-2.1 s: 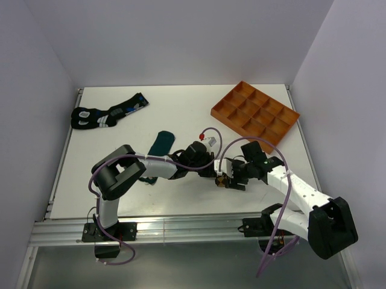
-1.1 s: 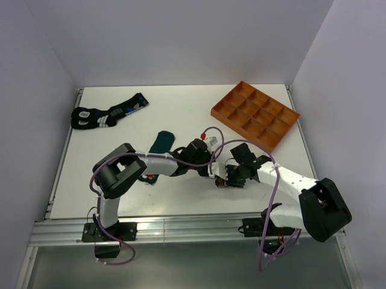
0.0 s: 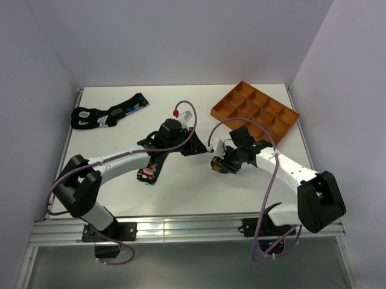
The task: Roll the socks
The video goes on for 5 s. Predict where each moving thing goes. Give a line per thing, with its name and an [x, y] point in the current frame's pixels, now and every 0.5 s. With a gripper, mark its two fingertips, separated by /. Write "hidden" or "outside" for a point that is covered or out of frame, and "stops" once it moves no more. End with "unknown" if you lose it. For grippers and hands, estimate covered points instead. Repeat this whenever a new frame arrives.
brown checkered sock roll: [219, 165] [229, 134] hidden hidden hidden hidden hidden hidden hidden hidden hidden
robot's left gripper: [205, 150]/[207, 150] [203, 146]/[205, 146] [205, 143]/[207, 142] [209, 143]/[210, 142] [211, 145]/[212, 145] [213, 144]/[214, 144] [214, 145]/[215, 145] [214, 146]/[215, 146] [214, 146]/[215, 146] [215, 148]/[216, 147] [215, 150]/[216, 150]
robot's right gripper: [225, 170]/[227, 163] [234, 139]/[239, 134] [263, 122]/[270, 119] [280, 118]/[287, 116] [288, 110]/[296, 109] [287, 113]/[294, 112] [284, 115]/[291, 115] [283, 117]/[289, 118] [282, 119]/[288, 121] [282, 121]/[288, 123] [282, 123]/[289, 124]

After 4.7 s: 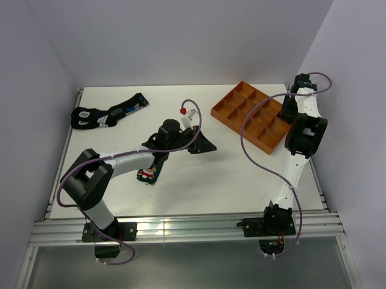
robot's left gripper: [215, 148]/[216, 148] [215, 150]/[216, 150] [215, 151]/[216, 151] [217, 150]/[218, 150] [219, 149]/[220, 149] [221, 151]/[222, 151] [225, 150]/[226, 150] [225, 152]/[226, 151] stops
robot's right gripper: [282, 121]/[288, 123] [282, 123]/[288, 125] [282, 123]/[288, 125] [282, 125]/[288, 126] [282, 127]/[288, 127] [282, 128]/[288, 127] [283, 129]/[289, 127] [283, 129]/[289, 128] [281, 133]/[291, 130] stops

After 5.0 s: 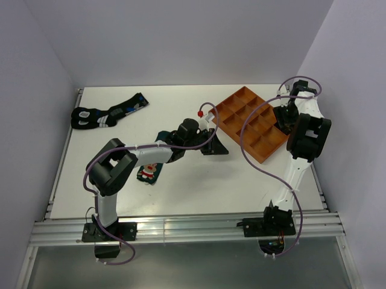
robot's left gripper: [227, 152]/[228, 152] [227, 152]/[229, 152] [227, 152]/[229, 152] [227, 152]/[229, 152] [228, 151]/[229, 151] [228, 151]/[229, 151] [227, 154]/[228, 154] [230, 153]/[232, 153] [225, 154]/[226, 153] [201, 145]/[203, 145] [172, 144]/[174, 142]
robot's right gripper: [281, 132]/[293, 129] [281, 131]/[294, 128] [280, 131]/[293, 126] [280, 130]/[294, 126] [282, 127]/[294, 124] [284, 126]/[290, 125] [283, 128]/[289, 127] [283, 128]/[289, 127] [280, 131]/[294, 128] [278, 127]/[293, 124] [234, 124]/[245, 116]

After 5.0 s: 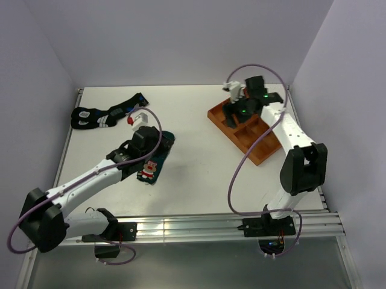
green reindeer sock: [156, 158] [156, 158] [156, 158] [160, 157] [165, 157] [174, 157] [180, 166] stops
robot's left gripper: [170, 143]/[172, 141] [132, 131]/[134, 128] [118, 121]/[120, 118] [116, 122]/[119, 119] [121, 128]/[124, 124] [146, 147]/[149, 145] [164, 166]/[167, 166] [173, 173]/[177, 174] [175, 179]/[179, 180] [176, 181]/[180, 183] [177, 180]/[181, 182]
robot's right gripper: [227, 125]/[239, 116] [168, 155]/[175, 144] [150, 182]/[156, 170] [144, 185]/[149, 173] [148, 179]/[148, 178] [176, 179]/[176, 178] [183, 190]/[183, 190] [184, 189]/[184, 189] stops

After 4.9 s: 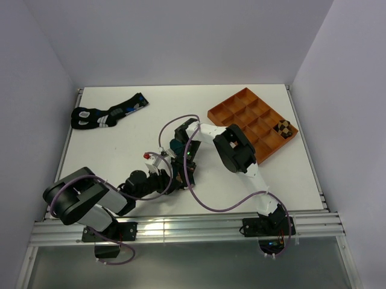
green reindeer sock: [182, 165] [182, 165] [182, 165] [181, 165] [180, 167] [179, 169] [177, 168] [176, 168] [175, 169] [174, 169] [168, 168]
robot's left gripper: [177, 181]/[181, 182] [177, 181]/[181, 183] [180, 183]/[180, 183] [180, 183]/[180, 183] [180, 186]/[180, 186] [180, 187]/[180, 187] [179, 188]/[179, 188] [176, 188]/[176, 188] [174, 189]/[174, 189] [174, 190]/[174, 190] [168, 187]/[171, 184]
robot's right gripper: [185, 186]/[186, 186] [185, 186]/[186, 186] [186, 186]/[186, 186] [186, 181]/[189, 177] [198, 167]/[201, 162] [199, 192]/[199, 184] [187, 200]/[186, 193] [183, 202]/[181, 196] [178, 196]/[176, 190] [177, 195]/[175, 190] [173, 187]/[173, 186]

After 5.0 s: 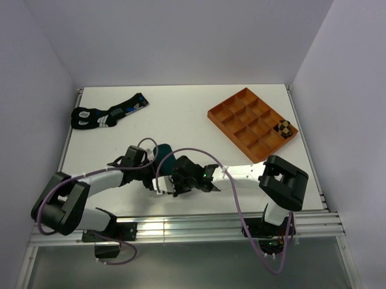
green reindeer sock: [167, 168] [166, 171] [171, 169] [171, 167] [172, 167] [173, 168] [175, 169] [177, 170] [178, 172] stops
robot's left gripper: [167, 186]/[171, 183] [156, 180]/[159, 177] [157, 176]/[161, 174] [167, 176]/[171, 176] [166, 180]/[171, 180] [168, 183]/[172, 183] [174, 183]/[174, 183] [171, 187]/[171, 187] [176, 188]/[176, 188] stops
robot's right gripper: [173, 187]/[173, 186] [172, 193]/[172, 192] [175, 187]/[175, 187] [172, 186]/[172, 186] [174, 186]/[174, 186] [175, 186]/[175, 186] [177, 186]/[178, 183] [180, 169]/[182, 163] [190, 180]/[191, 172] [186, 197]/[184, 189] [183, 196]/[181, 189]

